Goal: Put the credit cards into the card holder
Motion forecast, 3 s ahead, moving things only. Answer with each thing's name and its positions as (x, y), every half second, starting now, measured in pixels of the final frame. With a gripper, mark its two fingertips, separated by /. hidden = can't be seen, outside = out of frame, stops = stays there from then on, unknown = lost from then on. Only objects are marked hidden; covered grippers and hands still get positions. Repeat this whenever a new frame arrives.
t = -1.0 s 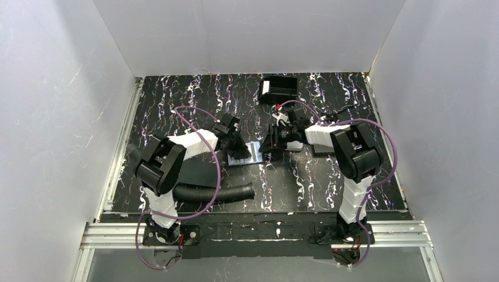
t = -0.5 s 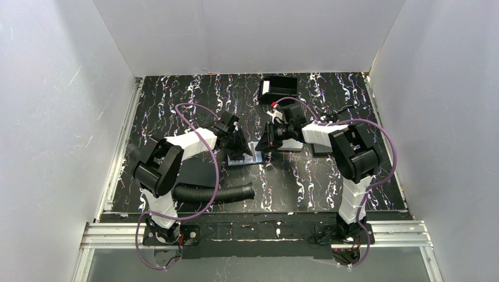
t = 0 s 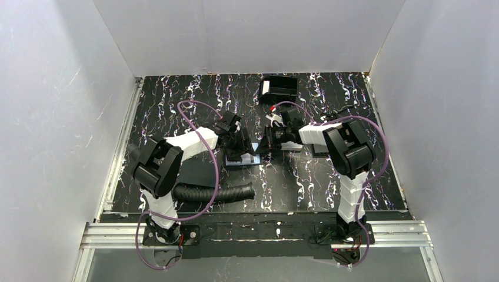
robot's left gripper: (242, 159)/(254, 155) (239, 159)/(254, 155) (248, 157)/(260, 152) (246, 158)/(259, 153) (242, 152)/(249, 151) (250, 153)/(251, 153) (244, 156)/(244, 156)

